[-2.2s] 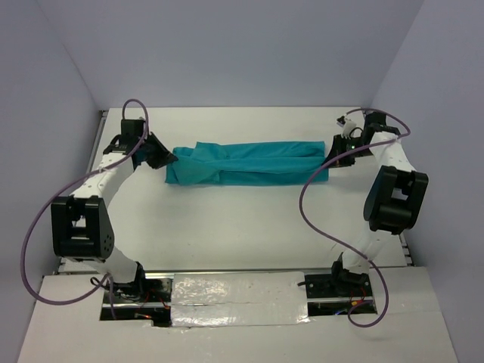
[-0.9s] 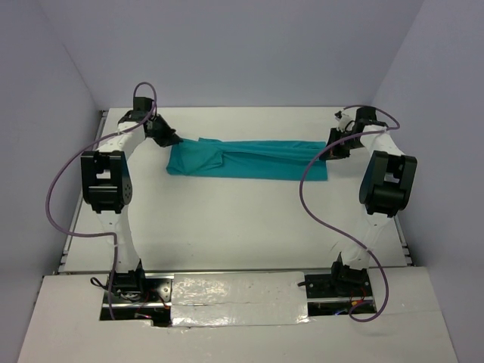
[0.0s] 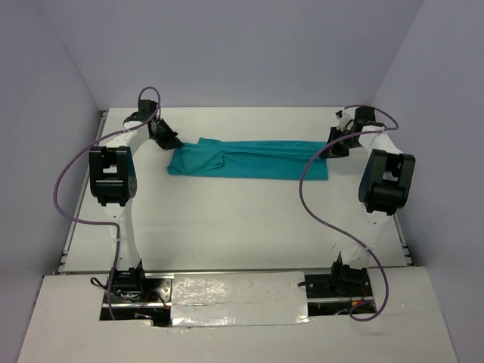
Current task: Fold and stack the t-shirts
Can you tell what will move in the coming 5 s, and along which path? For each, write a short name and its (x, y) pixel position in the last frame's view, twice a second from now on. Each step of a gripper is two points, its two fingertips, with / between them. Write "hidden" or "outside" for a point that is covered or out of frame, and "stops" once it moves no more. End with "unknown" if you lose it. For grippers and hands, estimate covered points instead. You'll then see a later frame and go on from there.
robot's left gripper: (182, 145)/(182, 145) (181, 145)/(182, 144) (179, 143)/(189, 132) (169, 127)/(178, 115) (160, 154)/(170, 141) (159, 163)/(169, 149) (156, 173)/(166, 159) (154, 180)/(164, 165) stops
robot's right gripper: (321, 157)/(321, 157) (319, 154)/(328, 155) (316, 148)/(324, 147) (313, 151)/(316, 150) (318, 143)/(321, 143) (315, 141)/(320, 140) (310, 162)/(315, 154) (302, 165)/(307, 155) (304, 167)/(308, 159) (306, 164)/(306, 164) (306, 135)/(306, 135)

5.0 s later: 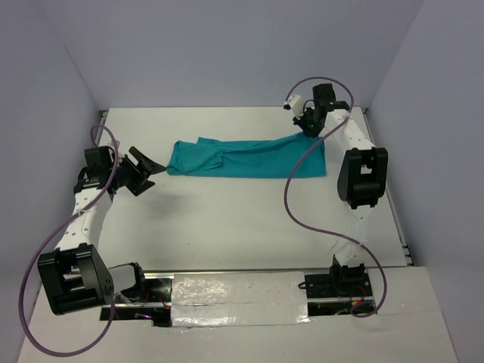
teal t-shirt: (250, 157) (249, 158) (250, 158) (250, 158) (250, 158) (250, 158) (250, 158) (250, 158) (251, 159) (248, 166) (247, 171)
robot's left gripper: (154, 182)/(164, 168) (154, 182)/(164, 168) (155, 182)/(165, 168) (155, 182)/(165, 168) (155, 182)/(165, 168) (155, 182)/(166, 168) (165, 162)/(182, 152) (172, 158)/(190, 151) (182, 159)/(192, 156) (185, 177)/(185, 177) (179, 194)/(179, 194)
robot's right gripper: (306, 135)/(306, 135) (308, 144)/(309, 144) (311, 143)/(317, 137) (316, 129)/(319, 127) (309, 147)/(311, 146) (305, 151)/(307, 149) (295, 152)/(301, 145) (293, 162)/(298, 156) (293, 163)/(298, 156) (292, 167)/(297, 160) (257, 174)/(260, 166)

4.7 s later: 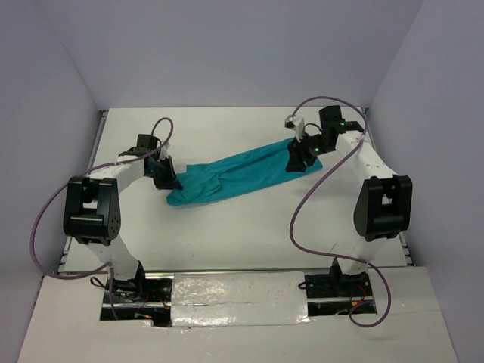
teal t-shirt: (244, 172) (251, 170) (259, 167) (266, 165) (270, 164) (274, 164) (279, 162) (283, 162) stops
robot's left gripper: (181, 188)/(181, 188) (180, 179)/(180, 179) (214, 157)/(214, 157) (238, 160)/(238, 160) (241, 158)/(241, 158) (249, 157)/(249, 157) (256, 154)/(256, 154) (265, 159)/(265, 159) (265, 161)/(265, 161) (263, 165)/(273, 159) (252, 131)/(254, 131)
robot's right gripper: (285, 171)/(290, 163) (253, 171)/(257, 163) (262, 166)/(267, 159) (270, 166)/(276, 160) (276, 170)/(283, 165) (273, 179)/(279, 176) (270, 181)/(275, 180) (269, 180)/(275, 179) (293, 158)/(300, 157) (298, 157)/(305, 156) (279, 161)/(284, 157)

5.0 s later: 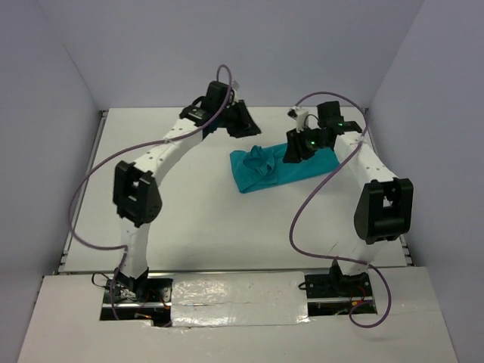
teal t-shirt: (284, 163) (284, 163) (290, 161) (297, 160) (297, 160) (297, 160) (297, 160) (296, 162) (286, 166) (272, 170) (267, 172)
robot's left gripper: (256, 133)/(259, 131) (206, 177)/(213, 173) (202, 179)/(212, 174) (210, 175)/(221, 170) (249, 173)/(256, 170) (265, 180)/(272, 177) (263, 184)/(271, 180) (262, 184)/(269, 180) (245, 185)/(253, 181) (225, 190)/(234, 185) (224, 181)/(237, 174)
robot's right gripper: (283, 161)/(289, 157) (236, 170)/(241, 166) (248, 177)/(253, 175) (265, 177)/(271, 176) (262, 139)/(266, 137) (266, 154)/(269, 153) (276, 156)/(280, 156) (283, 147)/(290, 146) (319, 133)/(332, 132) (318, 150)/(332, 150) (300, 153)/(315, 154)

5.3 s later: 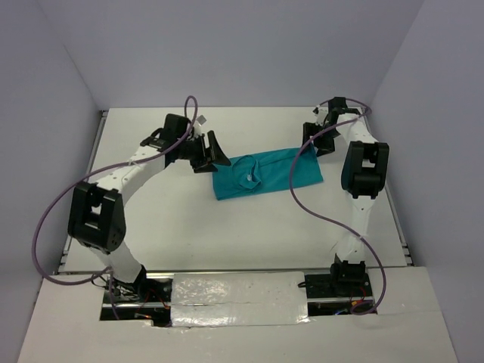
teal t-shirt: (266, 172) (266, 172) (259, 172) (251, 172) (241, 172) (234, 175) (231, 175) (230, 176) (230, 176) (228, 177) (217, 179)
robot's left gripper: (217, 170)/(230, 163) (204, 176)/(217, 169) (202, 179)/(214, 171) (199, 185)/(211, 176) (197, 190)/(210, 182) (204, 192)/(214, 185) (233, 187)/(236, 186) (243, 191)/(246, 189) (233, 183)/(240, 179) (194, 189)/(203, 184) (179, 205)/(189, 199)
robot's right gripper: (301, 154)/(316, 156) (304, 158)/(308, 158) (302, 157)/(302, 157) (276, 143)/(276, 143) (247, 152)/(247, 152) (234, 156)/(234, 156) (232, 155)/(232, 155) (230, 158)/(230, 158) (233, 155)/(233, 155) (227, 155)/(227, 155) (206, 166)/(206, 166)

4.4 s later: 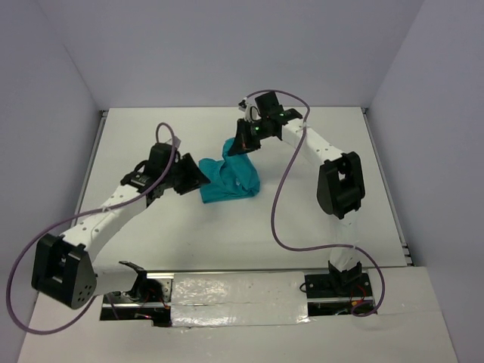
teal t-shirt: (230, 176) (219, 179) (209, 181) (204, 182) (201, 182) stops
robot's left gripper: (200, 186)/(209, 181) (180, 204)/(190, 198) (176, 211)/(186, 205) (174, 216)/(184, 210) (172, 219)/(181, 212) (172, 209)/(179, 204) (163, 186)/(173, 176) (169, 177)/(178, 169) (168, 184)/(177, 176) (172, 197)/(181, 187) (169, 211)/(177, 201)
robot's right gripper: (229, 155)/(229, 155) (207, 164)/(207, 164) (196, 168)/(196, 168) (186, 175)/(190, 176) (172, 171)/(184, 175) (172, 153)/(180, 154) (211, 184)/(219, 174) (200, 192)/(210, 183) (196, 194)/(203, 187) (193, 195)/(194, 194) (175, 205)/(179, 201)

